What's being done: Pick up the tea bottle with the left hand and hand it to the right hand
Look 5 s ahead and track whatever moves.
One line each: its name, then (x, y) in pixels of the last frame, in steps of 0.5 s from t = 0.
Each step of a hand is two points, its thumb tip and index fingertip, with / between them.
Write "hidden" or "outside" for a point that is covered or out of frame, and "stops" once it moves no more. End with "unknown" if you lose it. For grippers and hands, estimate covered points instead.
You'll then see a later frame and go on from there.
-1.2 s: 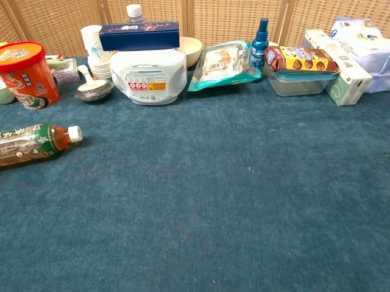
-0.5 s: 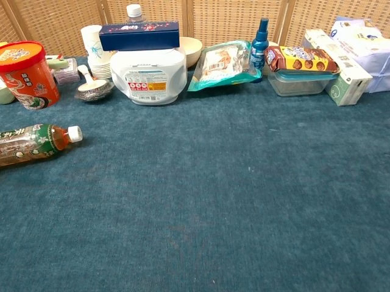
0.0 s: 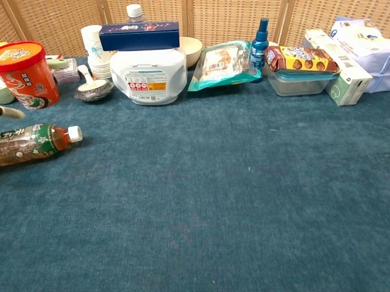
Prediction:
green-labelled tea bottle: (26, 146) (22, 148) (26, 137) (43, 89) (99, 71) (164, 69) (221, 65) (253, 64) (268, 60) (268, 54) (268, 54)
left robot hand: (0, 164)/(24, 115) (4, 180)/(25, 133) (16, 169)/(33, 118) (51, 122)/(55, 62) (108, 106)/(114, 43) (170, 106)/(180, 39) (223, 106)/(237, 35) (254, 105)/(267, 35) (275, 102)/(283, 31) (288, 92)/(283, 23) (294, 88)/(285, 21)
right robot hand: outside outside outside outside outside outside (379, 47)/(338, 10) (348, 47)/(305, 12) (322, 37)/(287, 5) (301, 27)/(275, 1) (290, 21)/(269, 0)

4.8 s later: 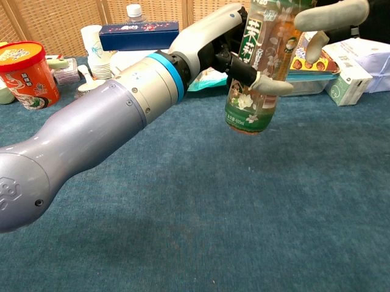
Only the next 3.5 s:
green-labelled tea bottle: (268, 54) (268, 53) (271, 52) (272, 54) (276, 53) (288, 54) (304, 53) (315, 51)
left robot hand: (292, 88)/(285, 21) (298, 88)/(287, 21) (303, 86)/(288, 19) (298, 91)/(287, 20) (283, 99)/(278, 20) (256, 102)/(259, 19) (188, 95)/(200, 12) (126, 84)/(141, 0)
right robot hand: (295, 21)/(271, 0) (283, 18)/(267, 0) (286, 8)/(270, 0) (296, 9)/(277, 0) (302, 12)/(284, 0) (314, 13)/(295, 0) (331, 14)/(311, 0) (343, 12)/(323, 0)

